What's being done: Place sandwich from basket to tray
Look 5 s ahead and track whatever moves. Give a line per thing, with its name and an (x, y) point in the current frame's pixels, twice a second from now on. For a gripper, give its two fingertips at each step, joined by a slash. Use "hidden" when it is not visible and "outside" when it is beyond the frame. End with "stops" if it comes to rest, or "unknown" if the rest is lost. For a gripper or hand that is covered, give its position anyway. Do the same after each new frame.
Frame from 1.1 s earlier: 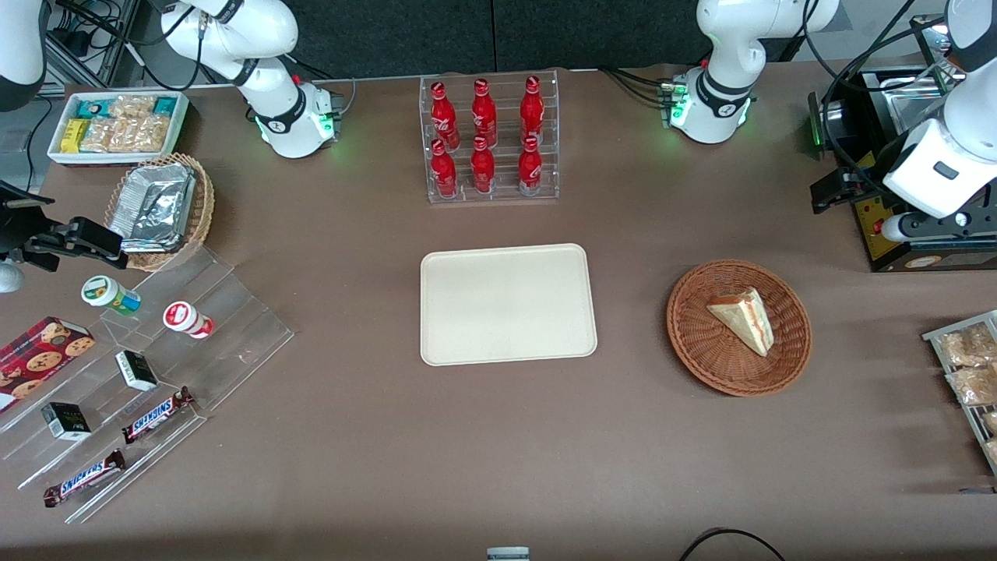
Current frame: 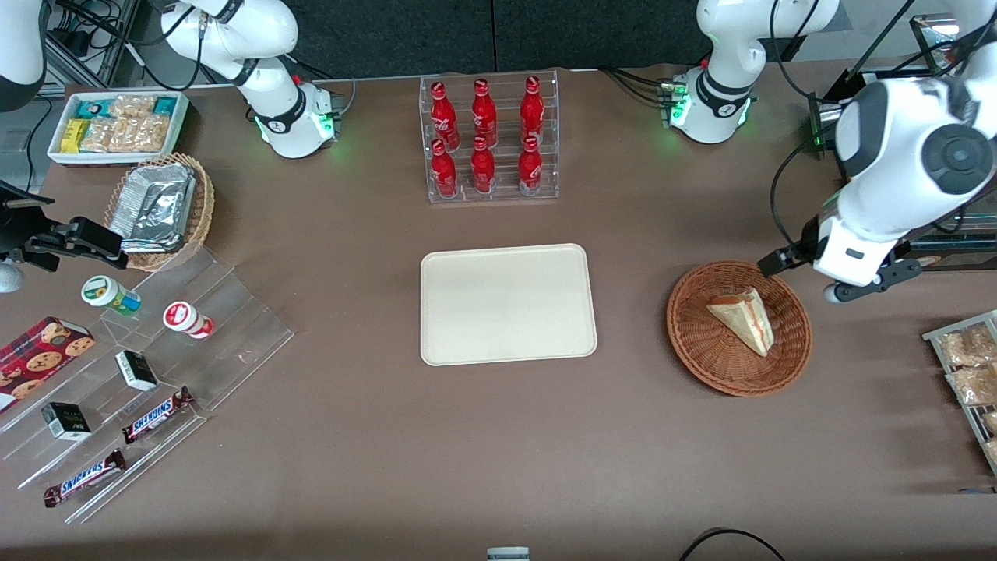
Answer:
triangular sandwich: (745, 319) (745, 321) (745, 322) (745, 323) (745, 323) (702, 318) (652, 312) (575, 304) (530, 305) (515, 305) (513, 305)
gripper: (766, 274)/(812, 256) (749, 301)/(783, 275) (737, 317)/(767, 291) (733, 325)/(756, 302) (739, 317)/(748, 308) (736, 308)/(742, 304) (660, 292)/(667, 289) (570, 279)/(577, 277) (525, 289)/(532, 289) (513, 290)/(520, 290) (512, 292)/(521, 292)

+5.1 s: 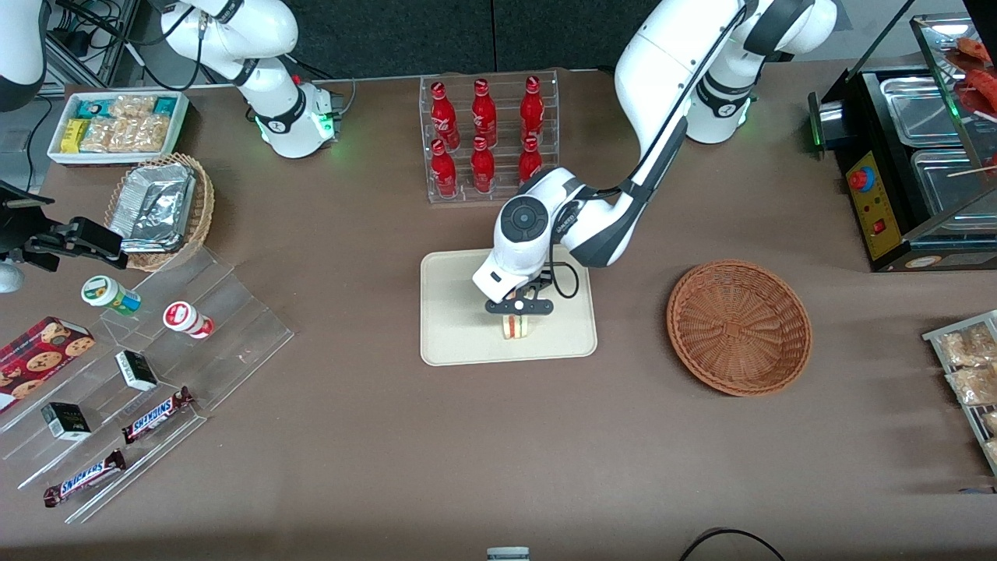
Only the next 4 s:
gripper: (508, 292)/(524, 292) (494, 292)/(535, 292) (495, 289)/(539, 290) (577, 293)/(626, 305) (679, 308)/(735, 315) (703, 310)/(760, 315) (744, 299)/(802, 302) (794, 252)/(852, 253) (832, 207)/(897, 205)

